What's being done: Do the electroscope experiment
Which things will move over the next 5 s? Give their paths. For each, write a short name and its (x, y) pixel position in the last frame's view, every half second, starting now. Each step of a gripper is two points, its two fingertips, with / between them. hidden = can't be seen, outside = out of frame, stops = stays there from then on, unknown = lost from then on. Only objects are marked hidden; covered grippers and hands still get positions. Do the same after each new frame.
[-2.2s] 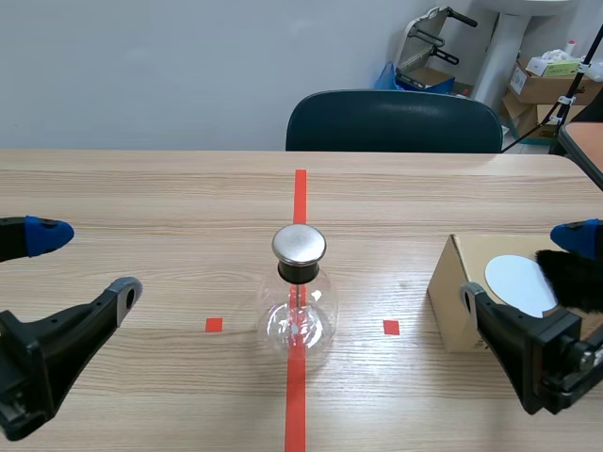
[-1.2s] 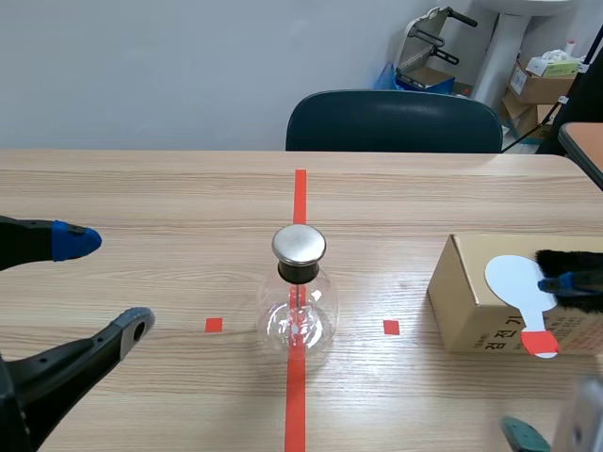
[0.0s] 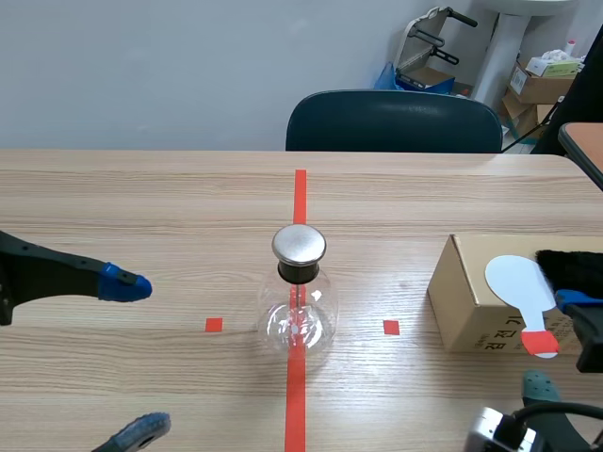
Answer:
robot's left gripper: (147, 297)/(163, 404) (146, 307)/(155, 419) (146, 307)/(155, 419) (146, 307)/(155, 419) (146, 306)/(155, 419) (146, 306)/(155, 419) (146, 306)/(155, 419) (146, 305)/(156, 417) (146, 299)/(157, 413) (146, 296)/(157, 408) (145, 294)/(157, 405)
robot's right gripper: (531, 380)/(565, 309) (522, 368)/(553, 299) (525, 351)/(537, 322) (532, 337)/(532, 335) stops

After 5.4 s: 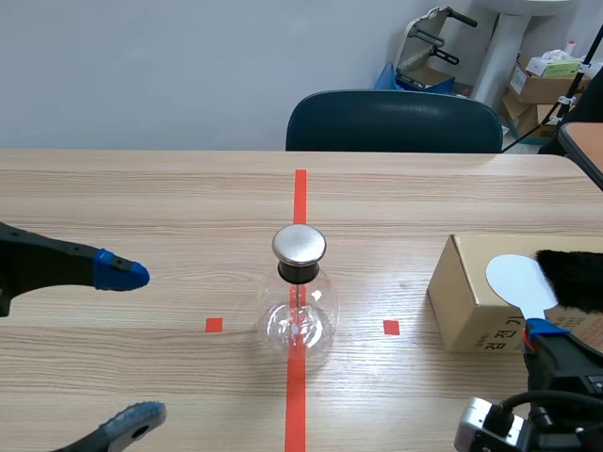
white plastic paddle with red-taped handle: (526, 298) (509, 270) (450, 188) (431, 198) (431, 206) (431, 214) (432, 219) stops
robot's left gripper: (144, 284)/(158, 392) (141, 302)/(157, 402) (149, 329)/(154, 340) (177, 348)/(179, 350) (201, 337)/(202, 338) (232, 323)/(234, 325) (244, 323)/(245, 325) stops
robot's right gripper: (533, 336)/(534, 335) (522, 297)/(523, 296) (447, 221)/(448, 220) (430, 244)/(431, 242) (428, 254)/(429, 253) stops

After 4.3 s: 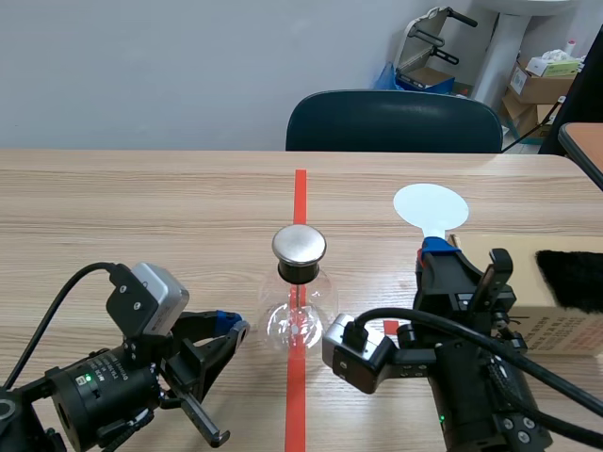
white plastic paddle with red-taped handle: (432, 219) (432, 219) (432, 219) (431, 219) (429, 218) (404, 219) (366, 224) (361, 225) (356, 226) (378, 224) (418, 219)
robot's right gripper: (428, 254)/(429, 253) (428, 254)/(429, 253) (428, 254)/(429, 253) (428, 254)/(429, 253) (428, 254)/(429, 253) (412, 253)/(412, 252) (345, 270)/(346, 269) (317, 283)/(317, 282) (330, 277)/(330, 276) (420, 252)/(421, 251) (465, 252)/(466, 251)

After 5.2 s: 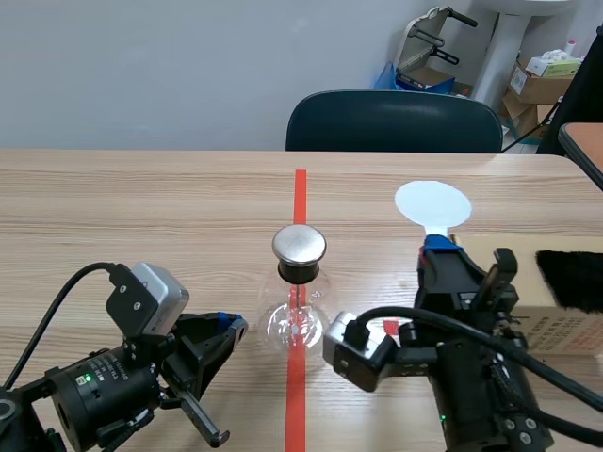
white plastic paddle with red-taped handle: (434, 217) (357, 234) (308, 245) (374, 231) (440, 217) (443, 217) (445, 217) (448, 217) (448, 217) (463, 204) (508, 228)
robot's left gripper: (244, 324)/(244, 324) (244, 324)/(244, 324) (244, 324)/(244, 324) (244, 324)/(244, 324) (244, 324)/(244, 324) (244, 324)/(244, 324) (244, 324)/(244, 324) (244, 324)/(244, 324) (244, 324)/(244, 324) (242, 335)/(242, 335) (243, 338)/(245, 340)
robot's right gripper: (427, 252)/(428, 251) (343, 271)/(343, 269) (311, 286)/(311, 285) (346, 270)/(346, 268) (434, 251)/(434, 250) (442, 251)/(443, 250) (442, 251)/(443, 250) (442, 251)/(443, 250) (442, 251)/(443, 250) (449, 242)/(450, 240) (575, 222)/(576, 221)

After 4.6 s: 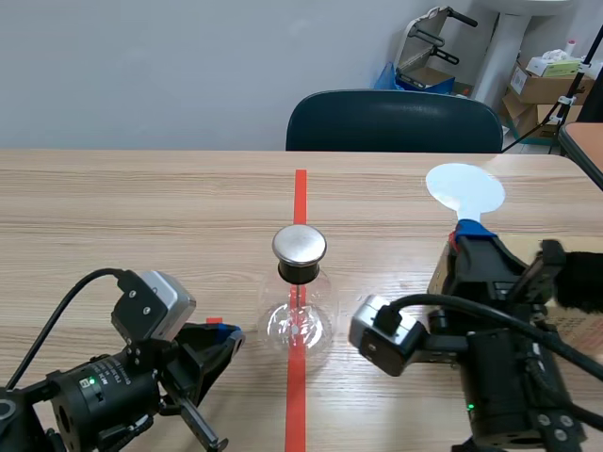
white plastic paddle with red-taped handle: (466, 201) (519, 235) (571, 269) (601, 292) (601, 301) (601, 306) (601, 305) (600, 303) (584, 299) (590, 305) (599, 310)
robot's left gripper: (242, 336)/(242, 336) (241, 336)/(249, 344) (212, 319)/(233, 349) (177, 351)/(198, 404) (172, 384)/outside (174, 373)/outside (176, 364)/outside (177, 362)/(207, 449) (176, 361)/(206, 448) (172, 352)/(202, 436) (169, 347)/(200, 429)
robot's right gripper: (460, 237)/(461, 236) outside outside outside outside (595, 367)/(596, 366) (595, 366)/(596, 365) (588, 356)/(588, 355) outside outside (588, 363)/(589, 362)

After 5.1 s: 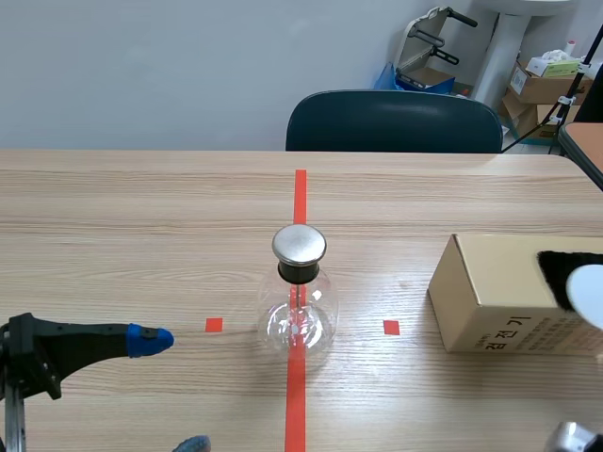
white plastic paddle with red-taped handle: (601, 311) (601, 312) hidden hidden hidden hidden (601, 313) (601, 311) (601, 310) (601, 311) (601, 262)
robot's left gripper: (169, 347)/(200, 429) (169, 347)/(200, 429) (170, 346)/(201, 429) (171, 345)/(203, 427) (171, 345)/(203, 427) (171, 345)/(203, 427) (171, 345)/(203, 427) (171, 345)/(203, 427) (171, 345)/(203, 427) (171, 345)/(203, 427) (178, 335)/(209, 408)

